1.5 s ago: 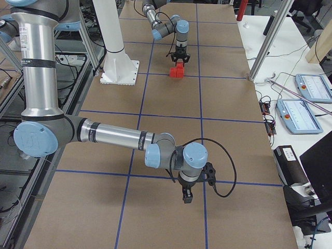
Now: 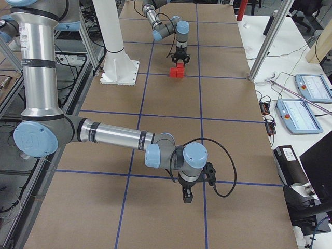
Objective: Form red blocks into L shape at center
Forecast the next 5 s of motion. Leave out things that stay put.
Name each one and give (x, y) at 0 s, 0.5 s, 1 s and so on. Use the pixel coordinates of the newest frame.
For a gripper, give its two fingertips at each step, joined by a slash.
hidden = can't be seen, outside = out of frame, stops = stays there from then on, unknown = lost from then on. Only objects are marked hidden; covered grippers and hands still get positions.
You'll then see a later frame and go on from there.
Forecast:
robot's left gripper: (183, 68)/(176, 67) (183, 68)/(176, 68) (183, 69)/(177, 68) (183, 69)/(177, 68) (184, 69)/(176, 68) (186, 68)/(175, 67) (191, 62)/(180, 61) (202, 45)/(192, 46) (206, 22)/(198, 26) (198, 1)/(194, 7) outside

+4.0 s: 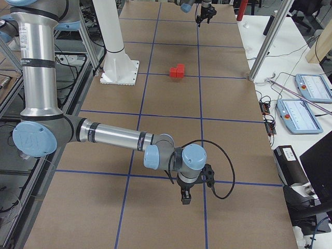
robot's left gripper: (206, 24)/(198, 27) (198, 3)/(194, 8) outside outside outside stops
robot's right gripper: (181, 180)/(184, 200) (181, 181)/(183, 200) (181, 180)/(183, 200) (182, 180)/(185, 199) (184, 180)/(186, 200) (183, 172)/(184, 192) (180, 173)/(181, 193) stops

